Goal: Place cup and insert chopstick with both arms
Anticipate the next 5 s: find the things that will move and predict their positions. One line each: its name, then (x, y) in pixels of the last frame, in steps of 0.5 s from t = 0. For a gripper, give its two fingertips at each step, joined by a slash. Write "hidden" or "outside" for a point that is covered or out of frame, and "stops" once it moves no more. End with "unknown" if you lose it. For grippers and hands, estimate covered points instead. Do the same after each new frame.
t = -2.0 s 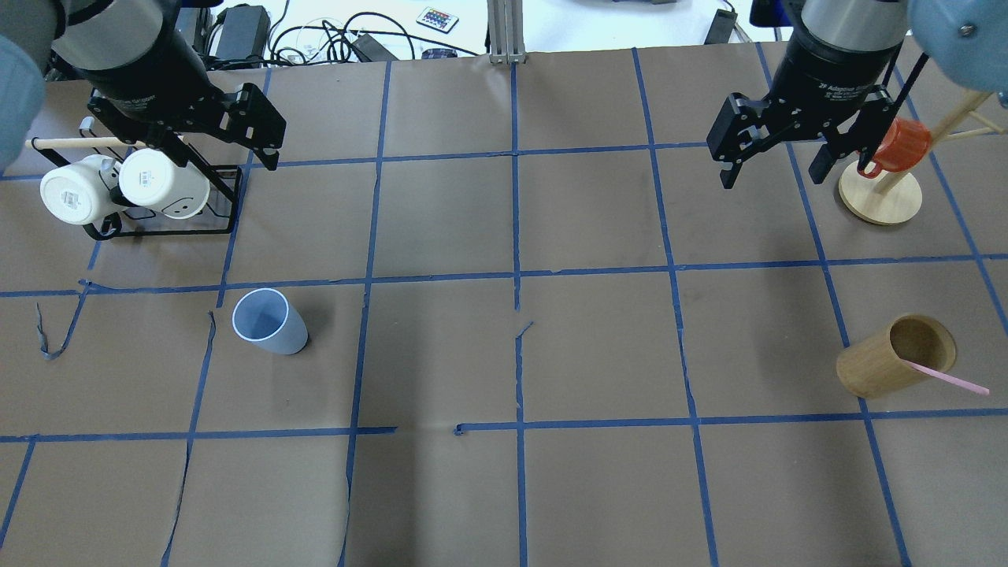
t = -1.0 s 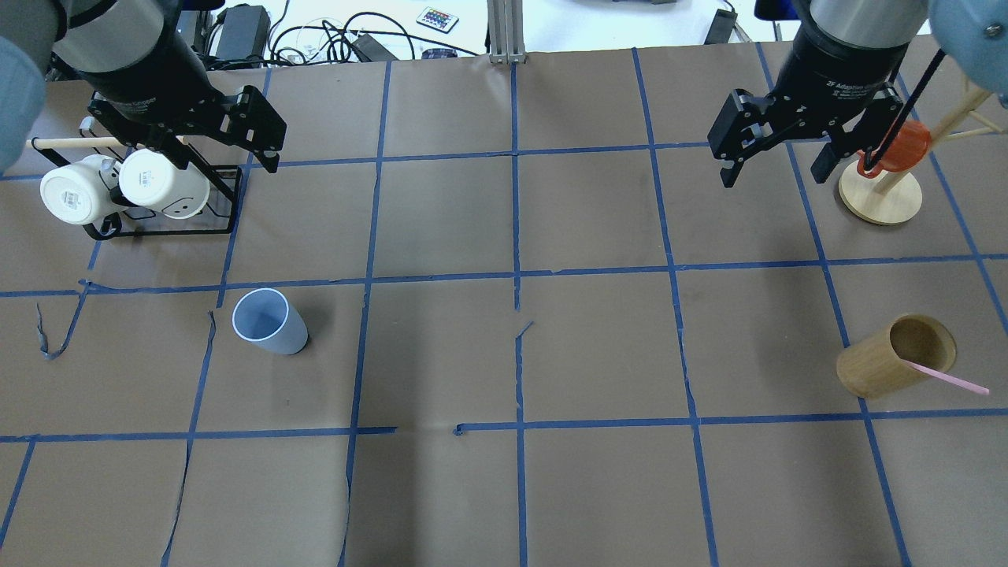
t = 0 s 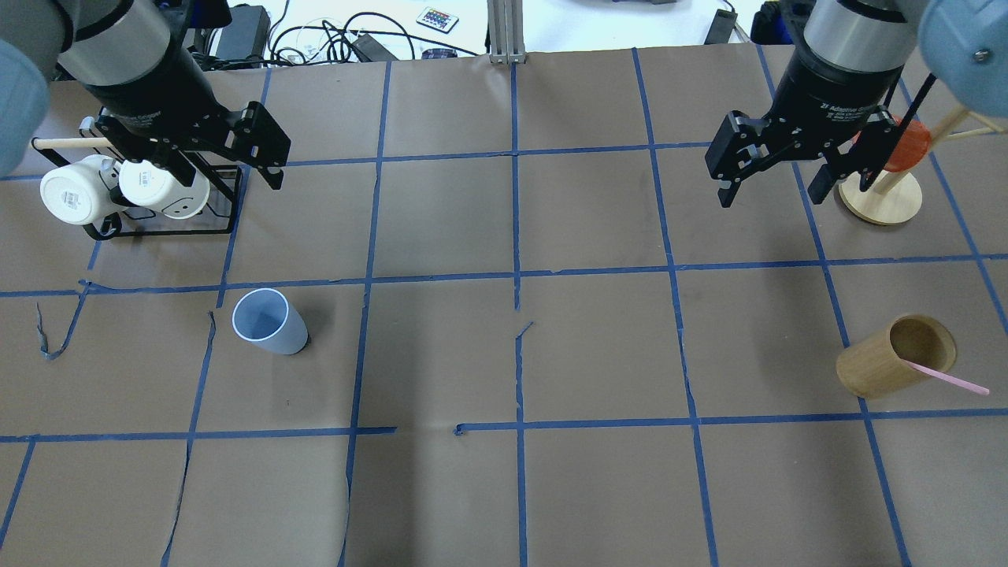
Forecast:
light blue cup: (271, 321) (271, 321) (271, 321) (271, 321) (271, 321) (271, 321) (284, 317) (355, 292) (427, 267) (487, 246) (514, 238)
robot's left gripper: (195, 181)/(276, 183) (183, 233)/(257, 240) (167, 284)/(232, 293) (167, 298)/(227, 304) (188, 312)/(246, 312) (211, 328)/(263, 324) (248, 333)/(252, 332) (298, 278)/(301, 277) (413, 259)/(416, 258) (459, 251)/(462, 250) (488, 246)/(491, 245)
robot's right gripper: (727, 200)/(810, 197) (723, 213)/(806, 215) (726, 223)/(810, 227) (733, 236)/(819, 243) (774, 246)/(862, 260) (840, 259)/(931, 284) (893, 307)/(986, 332) (921, 351)/outside (924, 367)/(997, 383) (924, 369)/(993, 384) (938, 380)/(985, 392)

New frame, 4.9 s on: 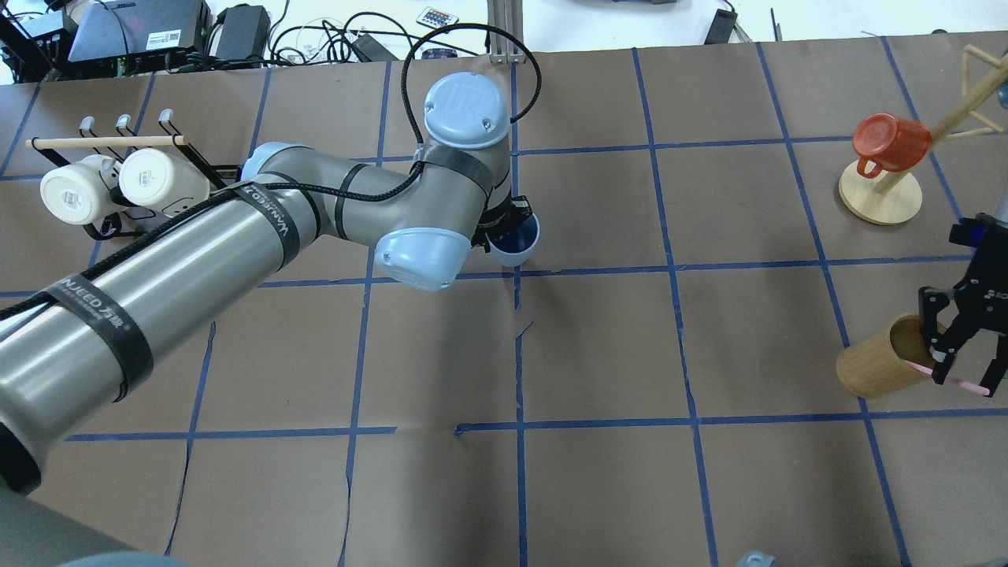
pink chopstick: (929, 372) (929, 371) (930, 366) (931, 361) (936, 349) (944, 327) (925, 281) (797, 188) (647, 136) (570, 106) (547, 129)
bamboo cylinder holder: (896, 356) (898, 356) (910, 359) (922, 362) (927, 361) stops
robot's left gripper: (485, 246)/(488, 244) (500, 249)/(503, 247) (481, 224)/(514, 213) (376, 195)/(440, 183) (281, 175)/(351, 169) (253, 170)/(326, 164) (246, 167)/(320, 161) (225, 158)/(300, 152) (224, 162)/(299, 156) stops
robot's right gripper: (937, 378)/(988, 392) (941, 386)/(976, 396) (946, 389)/(969, 395) (952, 386)/(961, 388) (964, 366)/(973, 369) (1006, 341)/outside (959, 290)/(969, 296) (772, 202)/(778, 209) (635, 116)/(638, 123) (562, 83)/(564, 89) (535, 102)/(536, 108)

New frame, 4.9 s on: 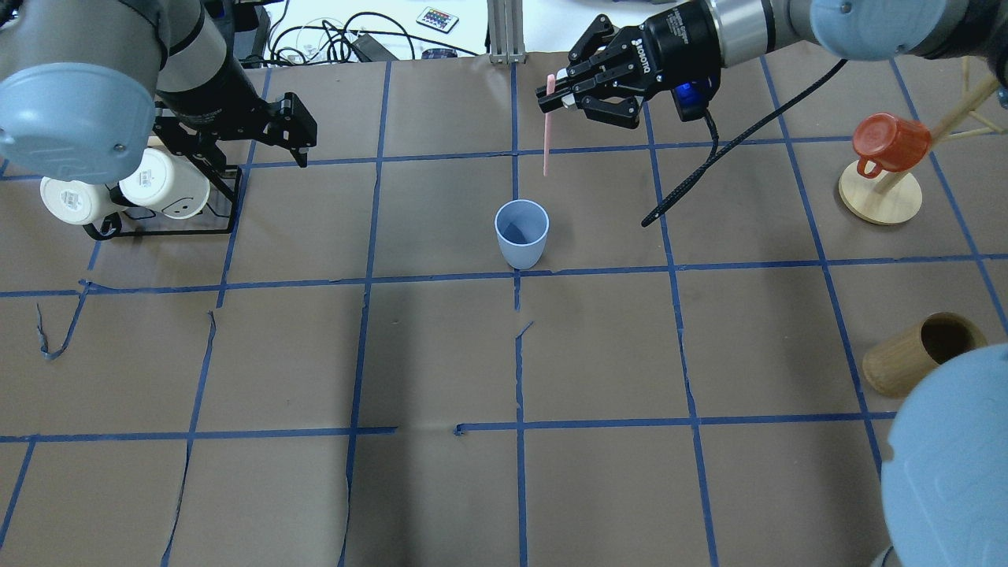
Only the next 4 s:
pink chopstick: (548, 126) (538, 153) (528, 180) (524, 197) (533, 196) stops
robot's right gripper: (538, 99)/(539, 105) (514, 122)/(515, 128) (513, 137)/(514, 142) (512, 124)/(520, 156) (538, 130)/(557, 180) (606, 143)/(650, 196) (690, 164)/(763, 189) (741, 180)/(827, 187) (725, 182)/(813, 182)

